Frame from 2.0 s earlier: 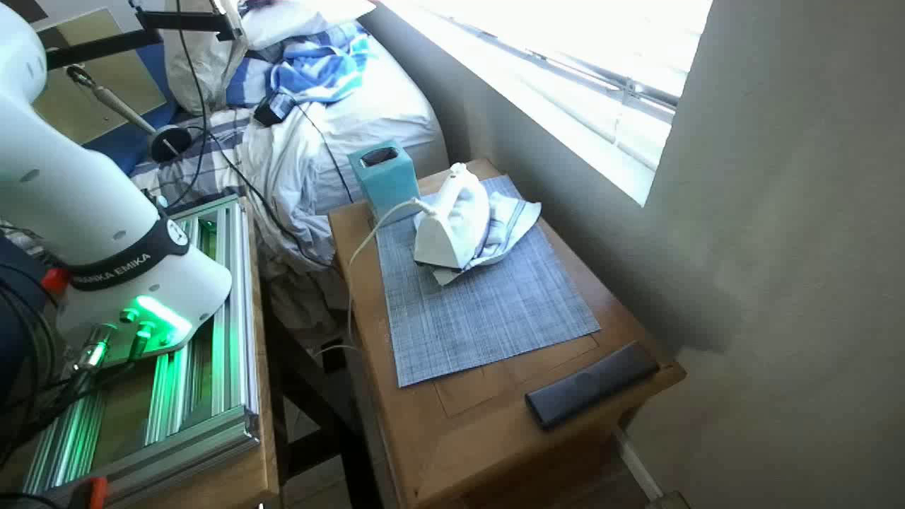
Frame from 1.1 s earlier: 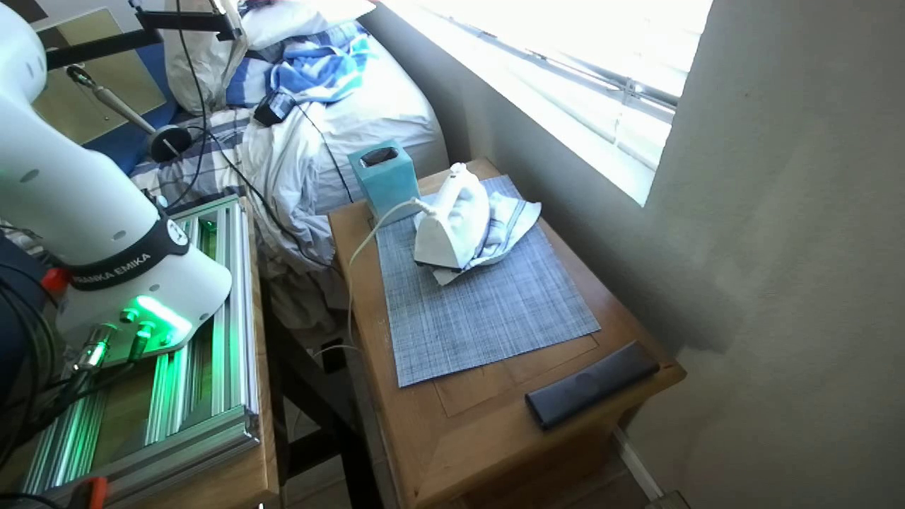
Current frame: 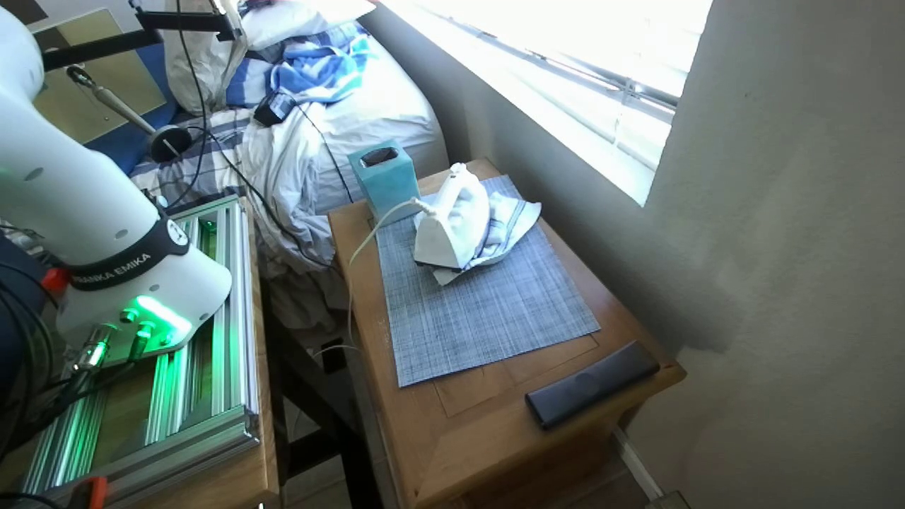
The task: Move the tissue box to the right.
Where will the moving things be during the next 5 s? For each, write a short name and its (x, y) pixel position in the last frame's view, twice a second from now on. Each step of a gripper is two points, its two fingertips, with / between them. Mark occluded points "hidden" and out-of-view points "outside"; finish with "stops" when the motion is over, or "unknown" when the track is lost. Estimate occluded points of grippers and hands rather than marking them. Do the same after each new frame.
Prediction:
gripper: outside (323, 56)/(321, 36) (327, 73)/(325, 51) (350, 149)/(351, 122) (359, 166)/(359, 139) (369, 172)/(358, 146) (372, 173)/(359, 147) (379, 177)/(364, 152) (379, 177)/(364, 152) (380, 177)/(366, 152) (393, 177)/(378, 153)

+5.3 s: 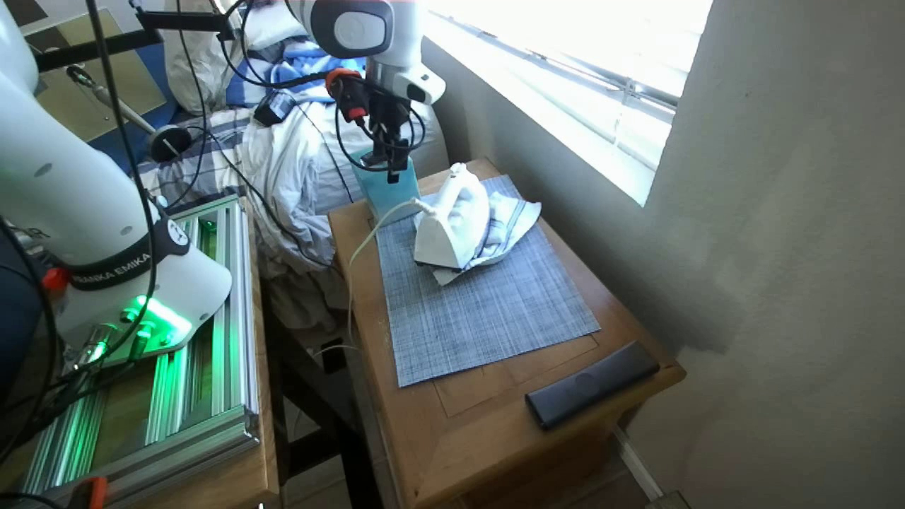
teal tissue box: (385, 182) (385, 182) (386, 180) (384, 170) (383, 140) (396, 83) (428, 82) (447, 126) (473, 158) (490, 203) (487, 259)
gripper: (393, 181)/(379, 157) (389, 193)/(382, 175) (388, 189)/(386, 185) (384, 185)/(383, 183) (382, 158)/(382, 156) (387, 111)/(387, 108) (411, 117)/(412, 114) (415, 162)/(417, 159) (423, 167)/(425, 164) (442, 233)/(445, 230) (436, 270)/(440, 268)

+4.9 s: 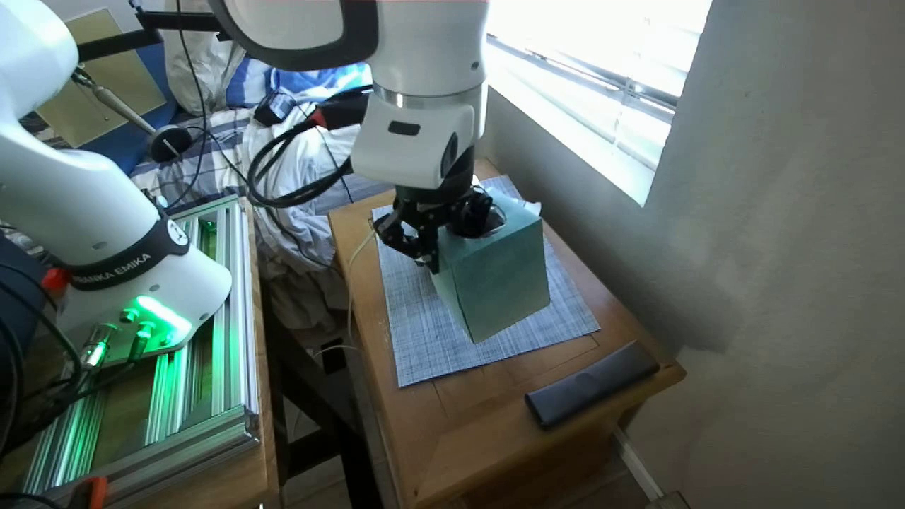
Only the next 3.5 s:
teal tissue box: (486, 263) (495, 238) (519, 245) (552, 267) (562, 287) (551, 301) stops
gripper: (435, 269)/(439, 268) (446, 243)/(450, 241) (472, 253)/(476, 252) (506, 272)/(509, 270) (518, 289)/(521, 288) (509, 300)/(517, 296) (499, 303)/(534, 289) (492, 286)/(548, 258)

